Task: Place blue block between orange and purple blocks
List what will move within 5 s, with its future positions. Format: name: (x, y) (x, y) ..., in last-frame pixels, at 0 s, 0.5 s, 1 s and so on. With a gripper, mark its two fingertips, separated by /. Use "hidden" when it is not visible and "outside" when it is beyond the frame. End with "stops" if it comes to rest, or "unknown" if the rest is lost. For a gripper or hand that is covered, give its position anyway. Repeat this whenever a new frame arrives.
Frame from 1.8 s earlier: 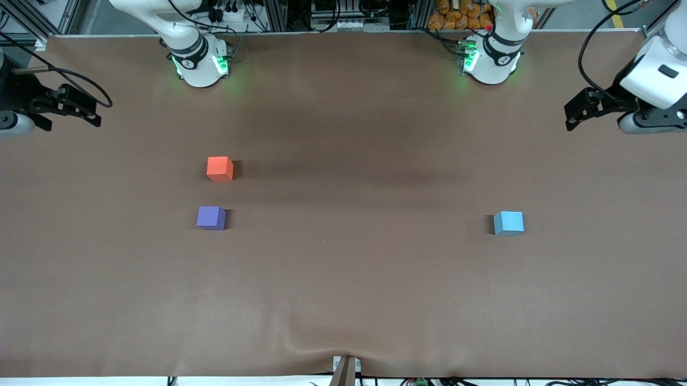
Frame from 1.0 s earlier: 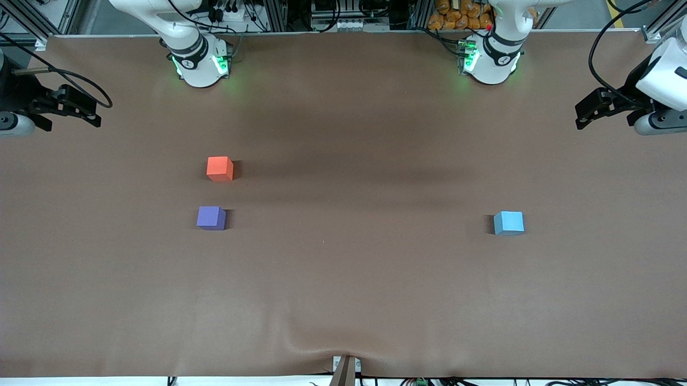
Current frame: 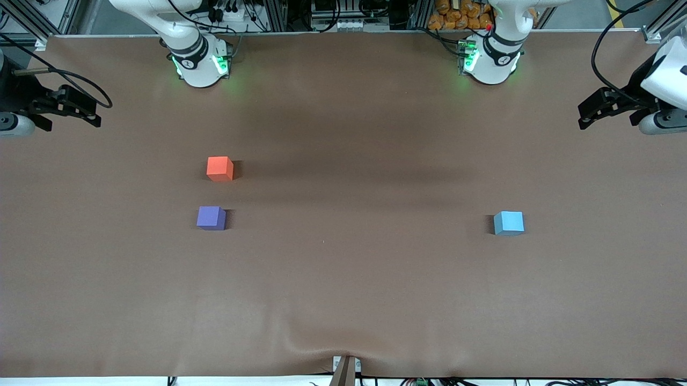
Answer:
light blue block: (509, 223) (509, 223) (509, 223) (509, 223) (509, 223) (509, 223) (509, 223) (509, 223) (509, 223) (503, 224) (495, 226)
robot's left gripper: (582, 126)/(629, 122) (584, 126)/(630, 122) (583, 126)/(630, 122) (583, 126)/(629, 122) (578, 129)/(623, 125) (577, 130)/(622, 127) (549, 186)/(586, 182) (507, 212)/(537, 211) (499, 219)/(528, 220) (496, 222)/(522, 222) (483, 223)/(501, 226)

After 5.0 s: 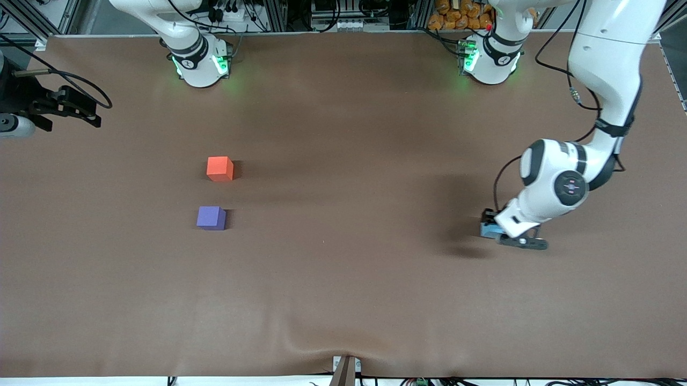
light blue block: (495, 226) hidden hidden hidden (311, 191) (311, 191) (311, 191) (311, 191) (311, 191) (311, 191) (292, 189)
robot's left gripper: (485, 223)/(504, 226) (392, 200)/(411, 208) (322, 178)/(340, 186) (305, 183)/(322, 189) (307, 185)/(336, 194) (392, 193)/(429, 196) (505, 196)/(547, 197) (561, 194)/(602, 194) (573, 176)/(615, 174) (570, 174)/(611, 172) (553, 173)/(593, 173)
robot's right gripper: (54, 127)/(99, 123) (54, 127)/(98, 123) (53, 127)/(98, 123) (53, 127)/(98, 123) (69, 142)/(111, 138) (107, 178)/(146, 173) (183, 183)/(217, 184) (255, 178)/(286, 185) (293, 183)/(320, 191) (299, 185)/(325, 194) (302, 185)/(319, 191)

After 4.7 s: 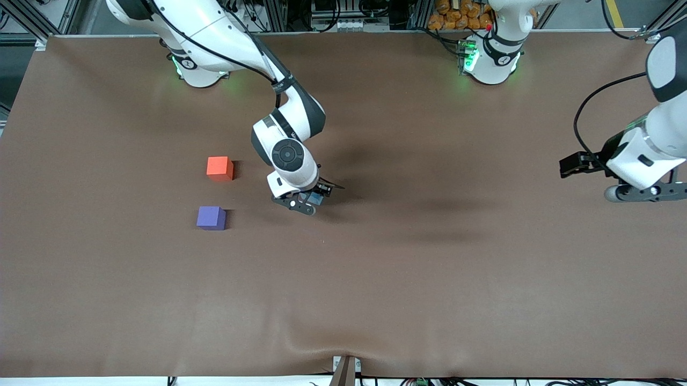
light blue block: (311, 191) (272, 188) (234, 185) (218, 188) stops
robot's left gripper: (563, 174)/(604, 173) (546, 176)/(586, 177) stops
robot's right gripper: (304, 186)/(324, 193) (285, 182)/(302, 187) (222, 181)/(241, 184) (207, 185)/(225, 186) (206, 186)/(224, 186) (208, 187)/(225, 188) (204, 191)/(221, 191) (207, 191)/(224, 192) (208, 191)/(225, 191) (195, 188)/(223, 189) (162, 187)/(197, 188)

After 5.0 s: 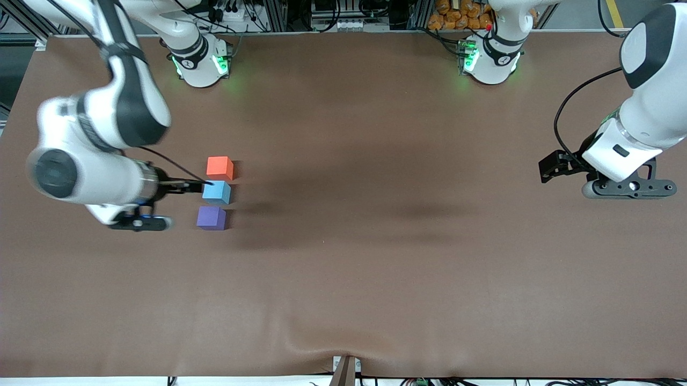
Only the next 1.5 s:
robot's right gripper: (165, 187)/(199, 188) (104, 168)/(143, 171) (76, 141)/(119, 143) (75, 137)/(117, 137)

